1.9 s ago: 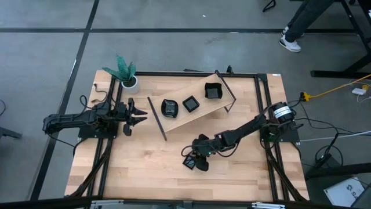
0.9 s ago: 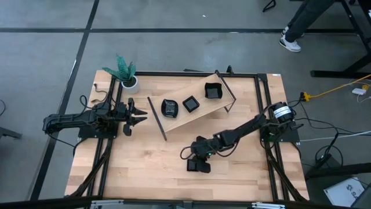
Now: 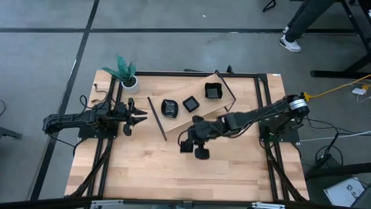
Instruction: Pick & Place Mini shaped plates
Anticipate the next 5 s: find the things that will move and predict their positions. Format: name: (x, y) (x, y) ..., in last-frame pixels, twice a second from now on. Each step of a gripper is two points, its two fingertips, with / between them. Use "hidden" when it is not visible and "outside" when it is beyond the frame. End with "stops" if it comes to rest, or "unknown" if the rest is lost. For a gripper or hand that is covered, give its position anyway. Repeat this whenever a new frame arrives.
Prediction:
small black square plate: (187, 147) (185, 116) (190, 97) (192, 99) stops
robot's right gripper: (186, 142)/(186, 142) (186, 111)/(186, 111) (192, 91)/(192, 91) (194, 94)/(194, 94) (193, 95)/(195, 93) (195, 101)/(195, 97) (198, 103)/(197, 100) (199, 101)/(197, 98) (197, 103)/(195, 100) stops

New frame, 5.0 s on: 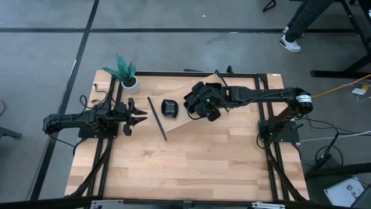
robot's right gripper: (195, 102)/(195, 102) (193, 102)/(193, 101) (196, 106)/(196, 105) (196, 108)/(196, 107) (197, 109)/(195, 106) (196, 107)/(196, 106) (197, 113)/(196, 112) (208, 124)/(208, 123) (223, 125)/(223, 124) (228, 122)/(228, 121) (236, 132)/(235, 131)

